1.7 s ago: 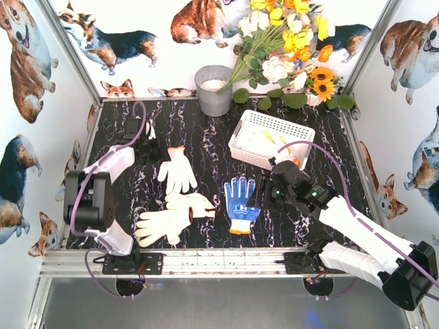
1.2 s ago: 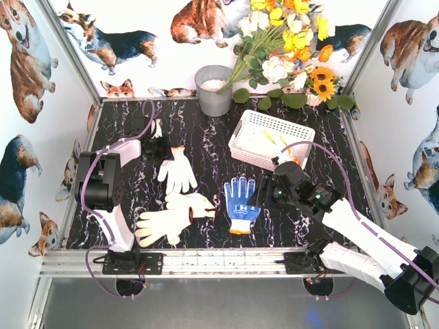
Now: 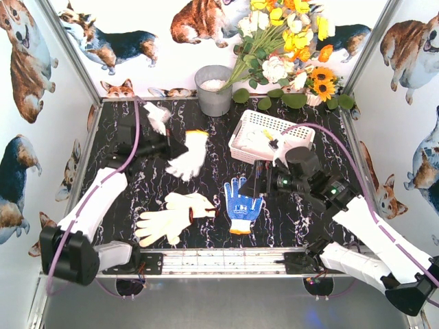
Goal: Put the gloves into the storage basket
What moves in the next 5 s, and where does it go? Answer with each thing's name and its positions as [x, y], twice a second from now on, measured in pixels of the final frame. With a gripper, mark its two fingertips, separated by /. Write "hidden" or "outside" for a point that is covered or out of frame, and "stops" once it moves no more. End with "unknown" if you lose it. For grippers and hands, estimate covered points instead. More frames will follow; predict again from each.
white glove with blue dotted palm and orange cuff: [189, 156] [221, 193] [236, 213] [242, 210] [247, 194] [251, 180] [252, 181] [248, 183] [223, 178] [234, 206] [232, 199]
robot's left gripper: [189, 149]/[189, 149] [220, 184]/[220, 184] [236, 202]/[236, 202] [232, 185]/[237, 198] [219, 171]/[235, 184] [241, 172]/[259, 188] [256, 174]/[263, 179] [256, 174]/[256, 174] [232, 168]/[232, 168] [237, 186]/[237, 186] [235, 184]/[235, 184]
robot's right gripper: [239, 191]/[255, 190] [242, 180]/[262, 171] [241, 199]/[255, 188] [240, 199]/[241, 199] [245, 177]/[246, 177] [255, 165]/[256, 166] [256, 165]/[256, 165] [256, 162]/[263, 170] [255, 172]/[274, 166] [236, 193]/[246, 173] [237, 184]/[237, 184]

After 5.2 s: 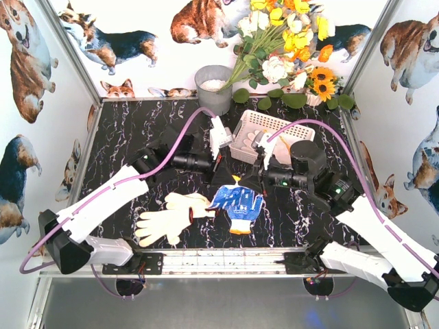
white glove with blue dotted palm and orange cuff: [231, 195] [244, 183] [251, 170] [249, 161] [245, 159] [240, 175] [236, 186] [236, 196] [240, 207] stops
robot's left gripper: [235, 181]/[235, 181] [223, 159]/[237, 172] [196, 159]/[215, 168] [194, 160]/[213, 167] [194, 162]/[213, 167] [194, 163]/[213, 168] [195, 166]/[213, 171] [197, 170]/[215, 175] [202, 189]/[219, 191] [220, 205]/[234, 205] [225, 207]/[235, 205]
robot's right gripper: [238, 181]/[238, 181] [247, 170]/[247, 170] [255, 158]/[255, 158] [254, 152]/[254, 152] [249, 151]/[249, 151] [244, 169]/[244, 169] [240, 187]/[240, 187] [239, 204]/[239, 204] [235, 216]/[245, 208] [250, 205]/[261, 206] [257, 211]/[266, 215]

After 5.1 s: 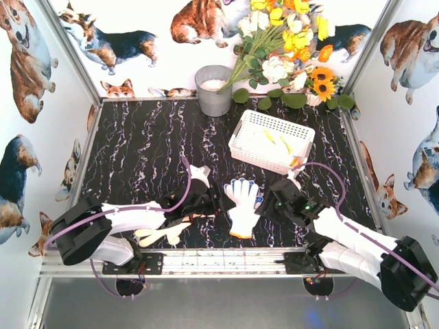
white glove with blue dotted palm and orange cuff: [242, 208] [242, 208] [242, 208] [241, 206] [241, 203] [241, 200] [240, 199] [239, 197] stops
white glove with blue dotted palm and orange cuff: [242, 205] [242, 205] [242, 205] [242, 204] [242, 202] [241, 200] [241, 198] [240, 196] stops
robot's left gripper: [225, 207]/[235, 205] [227, 210]/[234, 209] [230, 210]/[231, 210] [230, 206]/[230, 206] [229, 203]/[229, 203] [228, 203]/[228, 203] [228, 202]/[228, 202] [228, 201]/[228, 201] [226, 199]/[226, 199] [224, 198]/[224, 198] [219, 188]/[228, 188]
robot's right gripper: [256, 212]/[264, 216] [254, 209]/[260, 213] [256, 209]/[258, 210] [256, 207]/[256, 207] [256, 202]/[256, 202] [255, 199]/[255, 199] [255, 199]/[255, 199] [253, 196]/[254, 196] [251, 192]/[252, 192] [250, 193]/[251, 193] [248, 184]/[256, 185]

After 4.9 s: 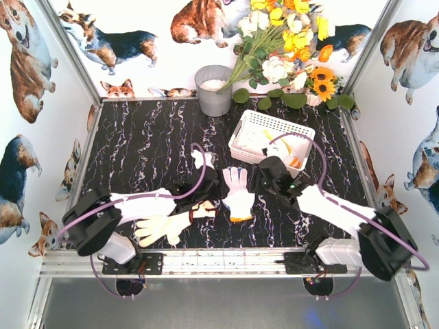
white glove with blue dotted palm and orange cuff: [238, 194] [239, 195] [239, 199] [235, 218] stops
white glove with blue dotted palm and orange cuff: [238, 194] [239, 194] [239, 198] [236, 218] stops
robot's left gripper: [219, 189]/[228, 189] [238, 191]/[241, 192] [245, 205]/[246, 205] [235, 232]/[238, 234] [230, 222]/[235, 225] [229, 224]/[234, 227] [228, 225]/[234, 228] [228, 225]/[234, 228] [229, 231]/[233, 233] [229, 233]/[233, 235] [229, 227]/[235, 230]
robot's right gripper: [248, 185]/[256, 186] [251, 184]/[256, 185] [256, 190]/[260, 191] [255, 208]/[261, 209] [253, 220]/[258, 220] [253, 223]/[257, 223] [251, 219]/[255, 219] [252, 218]/[252, 218] [253, 214]/[253, 214] [254, 213]/[254, 213] [250, 204]/[256, 204]

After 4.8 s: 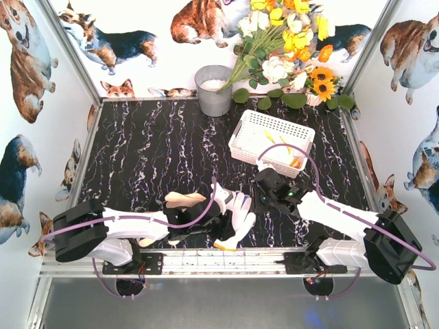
white glove with blue dotted palm and orange cuff: [235, 220] [234, 220] [234, 220] [234, 220] [234, 220] [233, 220] [233, 220] [233, 220] [234, 219] [240, 211] [241, 210]
white glove with blue dotted palm and orange cuff: [235, 220] [235, 220] [235, 220] [234, 220] [234, 220] [233, 220] [233, 220] [233, 220] [234, 219] [240, 211] [241, 210]
robot's left gripper: [229, 230]/[234, 233] [225, 229]/[231, 232] [225, 230]/[230, 233] [225, 230]/[230, 233] [225, 230]/[230, 233] [223, 230]/[230, 233] [218, 223]/[230, 227] [216, 232]/[223, 232] [220, 235]/[224, 235] [227, 228]/[241, 229] [229, 214]/[247, 217]
robot's right gripper: [251, 207]/[255, 206] [248, 199]/[255, 199] [248, 200]/[253, 201] [250, 199]/[251, 199] [248, 197]/[248, 197] [245, 196]/[249, 195] [240, 198]/[249, 198] [241, 231]/[248, 233] [242, 230]/[248, 231] [253, 216]/[256, 216] [250, 209]/[261, 211]

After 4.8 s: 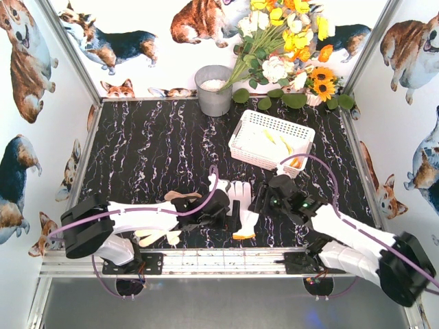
robot's left gripper: [221, 222]/[240, 226] [236, 214]/[247, 215] [242, 220]/[246, 220] [238, 226]/[240, 226] [238, 226]/[240, 226] [236, 226]/[237, 227] [229, 220]/[233, 221] [227, 220]/[237, 229] [223, 226]/[235, 232] [226, 229]/[233, 229] [229, 231]/[232, 231]
robot's right gripper: [250, 208]/[260, 210] [246, 223]/[257, 227] [246, 227]/[256, 230] [242, 227]/[250, 231] [242, 228]/[248, 231] [242, 227]/[245, 229] [243, 226]/[243, 227] [244, 227]/[244, 227] [243, 228]/[252, 233] [240, 228]/[249, 233] [238, 228]/[244, 232]

